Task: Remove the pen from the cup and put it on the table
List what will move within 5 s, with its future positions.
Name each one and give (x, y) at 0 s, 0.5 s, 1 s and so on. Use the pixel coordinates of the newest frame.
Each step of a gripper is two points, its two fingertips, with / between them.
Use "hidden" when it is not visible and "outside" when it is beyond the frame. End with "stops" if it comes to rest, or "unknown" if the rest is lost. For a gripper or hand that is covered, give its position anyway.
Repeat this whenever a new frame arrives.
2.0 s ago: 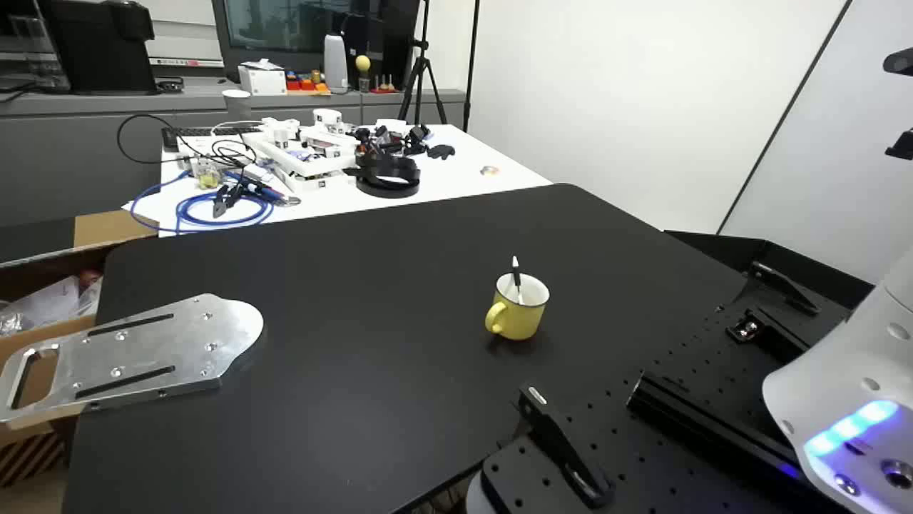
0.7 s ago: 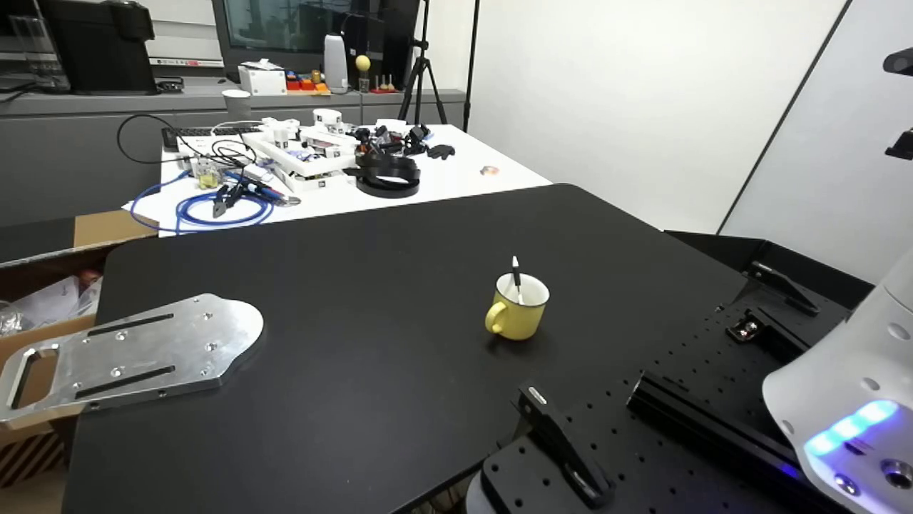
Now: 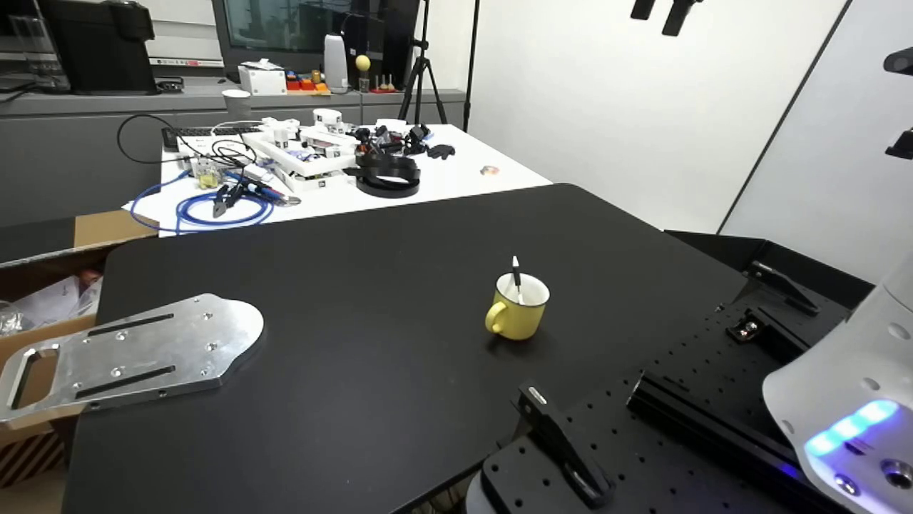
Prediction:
gripper: (666, 34)/(637, 20) (612, 61)/(569, 42) (609, 62)/(565, 42) (601, 72)/(558, 53) (565, 130)/(522, 116) (542, 185)/(502, 175) (539, 224)/(499, 218) (538, 229)/(498, 222) (538, 246)/(499, 240) (535, 256)/(496, 251) (529, 266)/(497, 262)

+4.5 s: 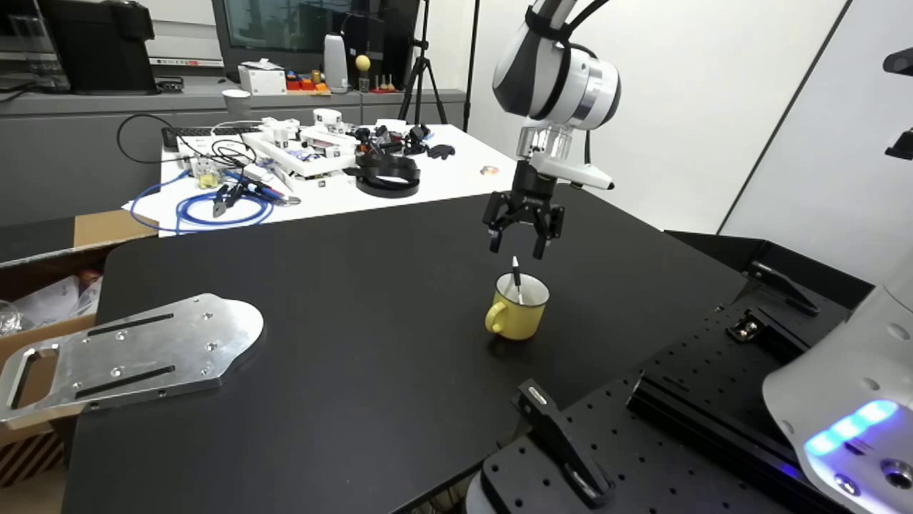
black and white pen: (519, 291) (520, 291) (521, 291) (517, 291) (520, 291) (518, 291) (516, 290) (511, 278) (505, 246) (489, 205) (466, 193)
gripper: (535, 257)/(496, 251) (528, 267)/(498, 263) (518, 275)/(508, 274) (526, 271)/(498, 268) (533, 265)/(493, 261) (529, 264)/(498, 260) (518, 266)/(508, 265) (516, 259)/(511, 258) (510, 222)/(506, 221) (501, 174)/(496, 172) (487, 167)/(483, 163)

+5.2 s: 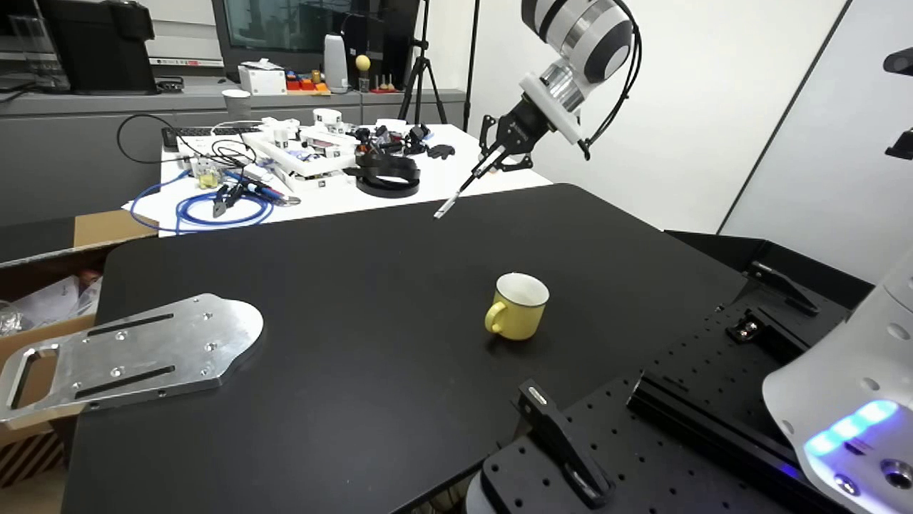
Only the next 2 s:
black and white pen: (456, 194) (446, 226) (436, 258) (435, 265) (434, 268)
gripper: (478, 177)/(475, 173) (459, 217)/(456, 213) (458, 252)/(456, 248) (454, 252)/(444, 237) (453, 224)/(431, 193)

